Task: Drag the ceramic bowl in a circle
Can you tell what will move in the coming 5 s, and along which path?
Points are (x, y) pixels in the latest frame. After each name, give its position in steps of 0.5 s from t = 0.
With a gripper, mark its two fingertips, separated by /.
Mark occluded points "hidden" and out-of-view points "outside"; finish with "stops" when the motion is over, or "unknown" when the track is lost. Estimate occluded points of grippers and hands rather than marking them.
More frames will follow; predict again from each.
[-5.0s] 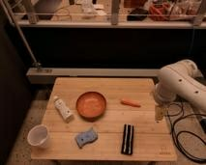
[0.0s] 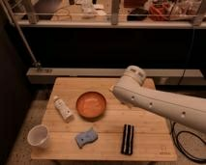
robot's right gripper: (131, 106)/(112, 91) (128, 106)/(109, 92) (125, 106)/(105, 93) (123, 105)/(103, 94) (122, 105)/(102, 96) (121, 104)/(100, 96) (120, 103)/(99, 97) (120, 102)/(99, 98) (119, 101)/(99, 99) (118, 101)/(99, 100) (117, 101)/(98, 102)

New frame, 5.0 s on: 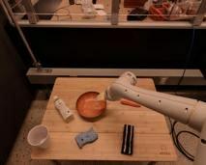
orange ceramic bowl: (91, 105) (92, 106) (94, 106) (95, 107) (97, 107) (98, 108) (99, 108) (101, 109) (102, 109) (104, 110) (105, 110)
robot's right gripper: (117, 101)/(98, 102) (116, 102)/(98, 104) (116, 103)/(97, 105) (116, 104)/(98, 107) (117, 105)/(99, 108) (115, 106)/(101, 109) (111, 108)/(107, 109) (120, 108)/(119, 108) stops

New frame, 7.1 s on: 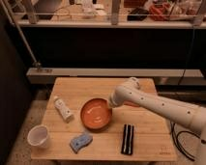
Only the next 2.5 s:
orange ceramic bowl: (96, 114) (100, 106) (113, 108) (113, 119) (104, 123) (98, 119)
robot's right gripper: (112, 109)/(111, 109) (115, 103)/(114, 103) (130, 108)/(128, 108) (131, 119)/(130, 119) (119, 120)/(118, 120) (111, 108)/(110, 108)

